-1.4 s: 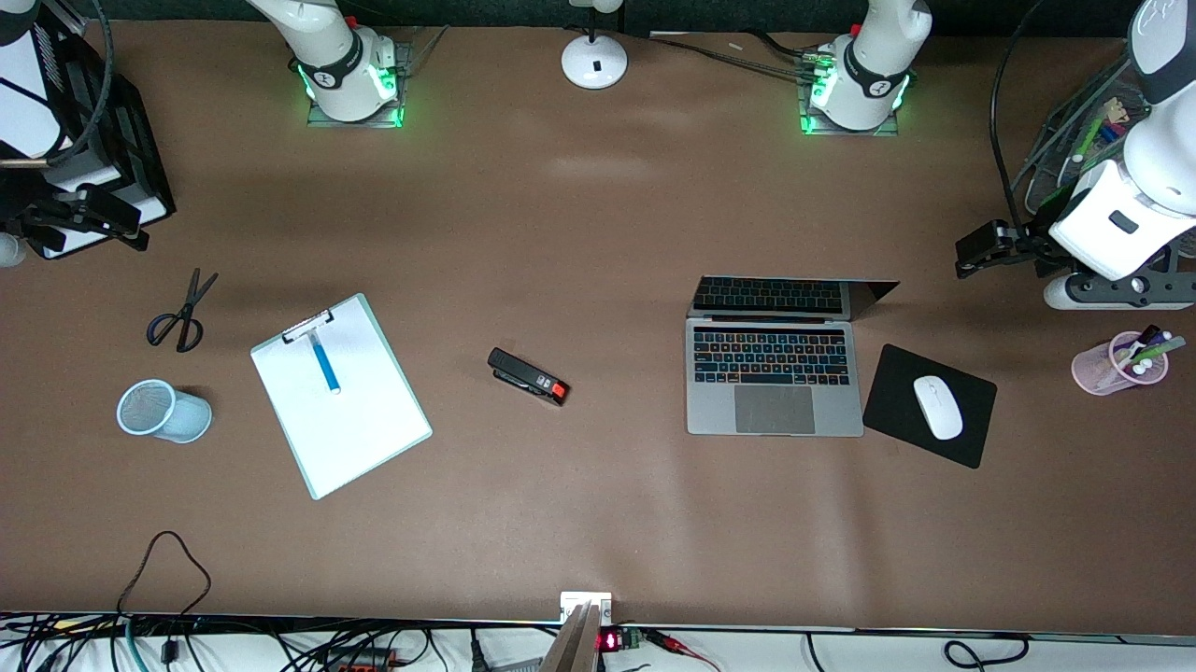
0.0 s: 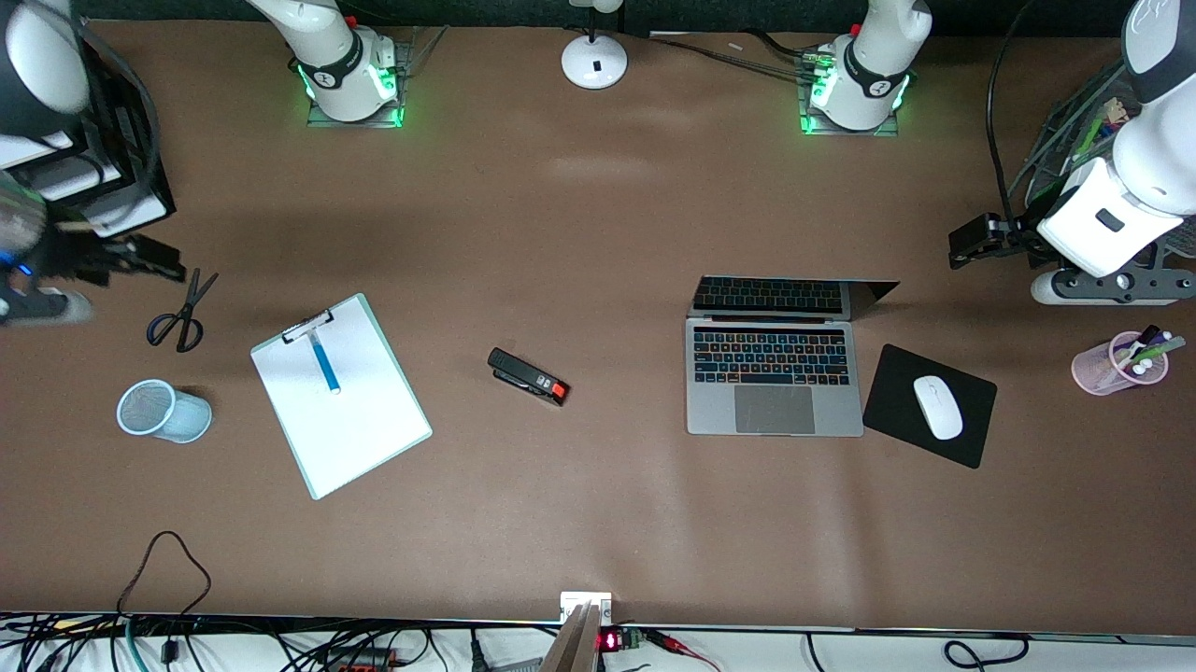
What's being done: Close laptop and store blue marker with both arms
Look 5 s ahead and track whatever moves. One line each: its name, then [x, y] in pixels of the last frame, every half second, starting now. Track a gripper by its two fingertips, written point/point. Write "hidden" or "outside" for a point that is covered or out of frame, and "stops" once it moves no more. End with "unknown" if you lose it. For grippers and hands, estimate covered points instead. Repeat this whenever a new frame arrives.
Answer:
blue marker: [323, 362] [323, 362] [323, 362] [323, 362] [323, 362] [323, 362] [323, 362] [323, 362] [321, 363] [304, 364] [241, 353]
robot's left gripper: [952, 262]/[1026, 262] [928, 244]/[970, 247] [900, 243]/[900, 243] [839, 243]/[839, 243] [794, 245]/[794, 245] [792, 254]/[792, 254] [791, 254]/[792, 254] [789, 266]/[789, 266] [789, 271]/[789, 271] [797, 289]/[797, 289] [800, 310]/[800, 310]
robot's right gripper: [110, 281]/[180, 277] [163, 332]/[227, 321] [211, 368]/[268, 348] [243, 383]/[286, 362] [285, 397]/[317, 378] [303, 398]/[331, 381] [312, 394]/[335, 380] [324, 393]/[340, 382] [329, 390]/[337, 385] [312, 402]/[321, 396] [252, 389]/[261, 383]

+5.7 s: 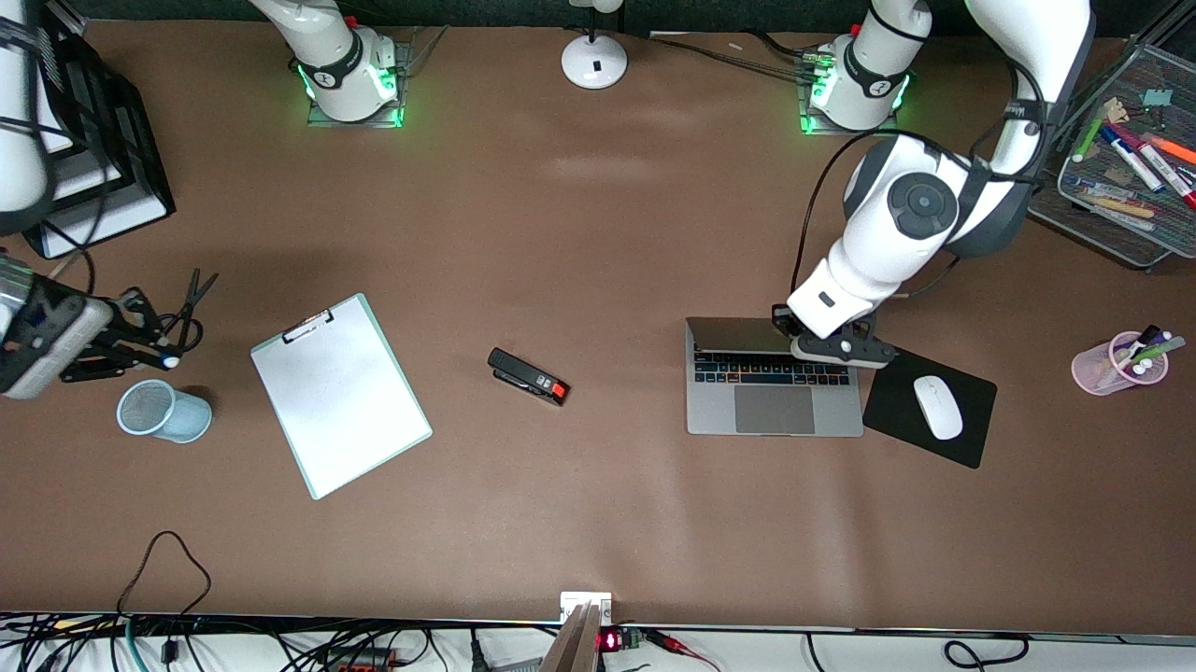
blue marker: [159, 343] [105, 347] [94, 361] [106, 374] [117, 382] [126, 388] [132, 394] [142, 399] [160, 401] stops
robot's left gripper: [792, 343]/[793, 343] [792, 371]/[793, 371] [788, 397]/[788, 397] [784, 408]/[785, 408] [780, 417]/[781, 417] [774, 418]/[774, 418] [773, 418]/[773, 418] [807, 403]/[808, 404] [832, 348]/[871, 355] [866, 294]/[937, 308] [946, 255]/[1025, 274]
robot's right gripper: [169, 364]/[177, 355] [121, 362]/[129, 351] [110, 377]/[117, 366] [135, 404]/[141, 394] [144, 408]/[150, 398] [140, 396]/[146, 386] [139, 398]/[146, 389] [133, 406]/[148, 386] [97, 425]/[137, 374] [86, 452]/[130, 394] [78, 426]/[127, 363]

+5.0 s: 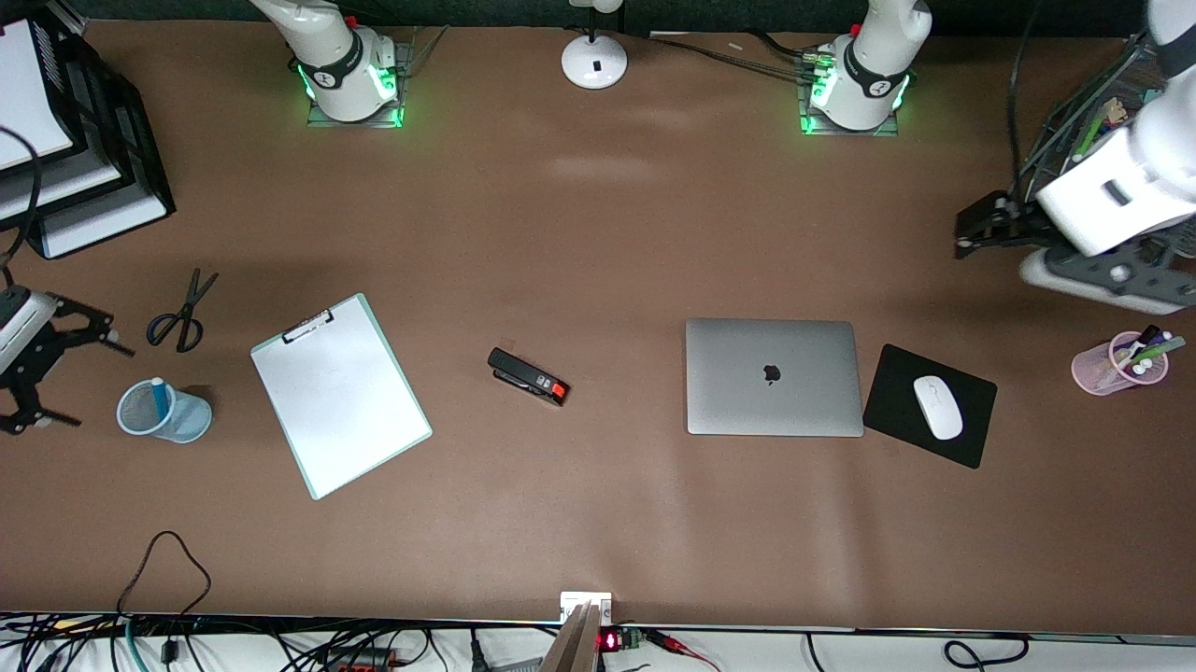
robot's left gripper: [954, 253]/[1033, 272] [984, 223]/[1062, 233] [994, 220]/[1071, 227] [986, 206]/[1061, 214] stops
robot's right gripper: [80, 420]/[129, 357] [98, 384]/[149, 326] [96, 361]/[156, 315] [108, 337]/[172, 304] [115, 319]/[182, 300] [104, 300]/[175, 291] [93, 274]/[167, 269] [90, 277]/[165, 272] [73, 272]/[149, 268] [53, 262]/[133, 259] [47, 240]/[126, 239]

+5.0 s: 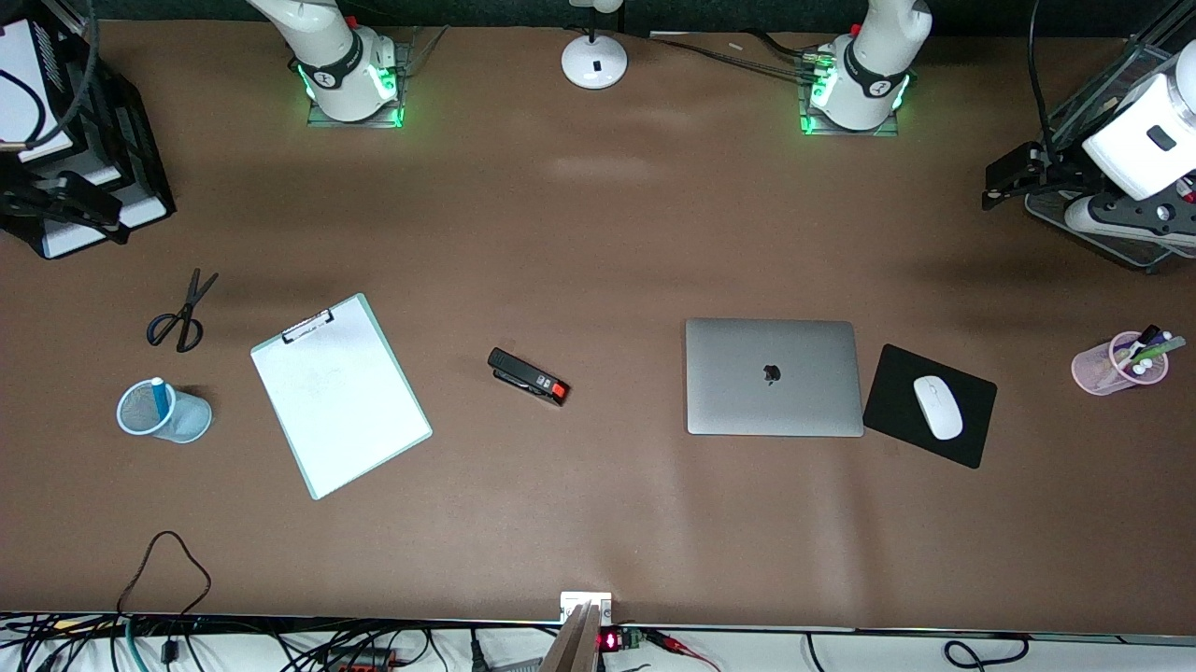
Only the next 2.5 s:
robot's left gripper: [985, 203]/[1061, 214] [988, 204]/[1064, 214] [1020, 213]/[1096, 218] [1014, 215]/[1090, 221] stops

